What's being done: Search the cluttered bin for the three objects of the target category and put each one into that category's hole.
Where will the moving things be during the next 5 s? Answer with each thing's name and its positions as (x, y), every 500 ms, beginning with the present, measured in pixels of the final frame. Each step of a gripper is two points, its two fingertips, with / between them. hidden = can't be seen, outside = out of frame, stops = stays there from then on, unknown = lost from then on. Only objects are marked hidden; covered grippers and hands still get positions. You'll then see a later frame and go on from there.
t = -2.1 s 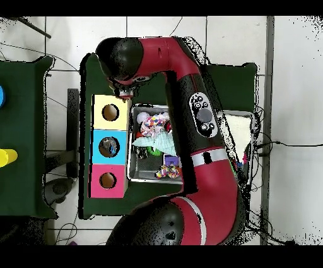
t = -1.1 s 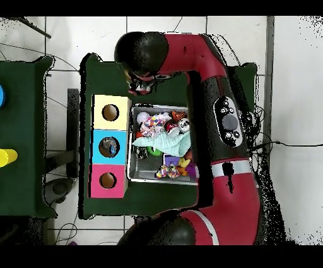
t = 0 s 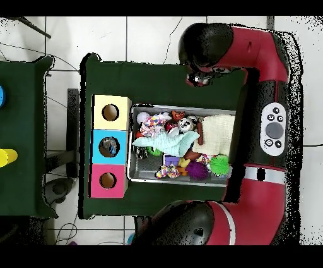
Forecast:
gripper: (193, 84)/(196, 73) (218, 81)/(221, 71) (238, 85)/(242, 75) (244, 84)/(249, 75) (239, 83)/(244, 73) (230, 88)/(235, 79) (224, 97)/(229, 89) (223, 97)/(227, 89) (223, 101)/(227, 93) (220, 102)/(224, 95) (219, 96)/(222, 87)

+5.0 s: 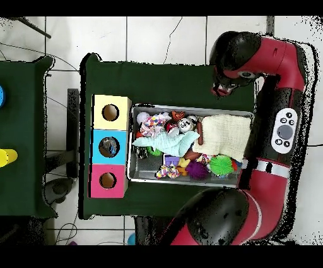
gripper: (221, 95)/(224, 86) (224, 102)/(227, 92) (226, 113)/(230, 104) (223, 129)/(227, 120) (219, 138)/(223, 129) (229, 144)/(232, 136) (231, 147)/(235, 138) (234, 141)/(239, 132) (235, 138)/(240, 129) (224, 135)/(228, 127) (218, 132)/(222, 124)

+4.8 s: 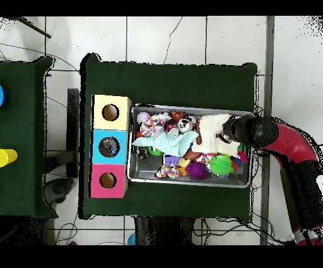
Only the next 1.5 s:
cream knitted cloth: (218, 135) (216, 134) (215, 133) (209, 129)
gripper: (220, 133)/(224, 125) (218, 130)/(219, 128) (217, 125)/(217, 125) (210, 113)/(210, 113)

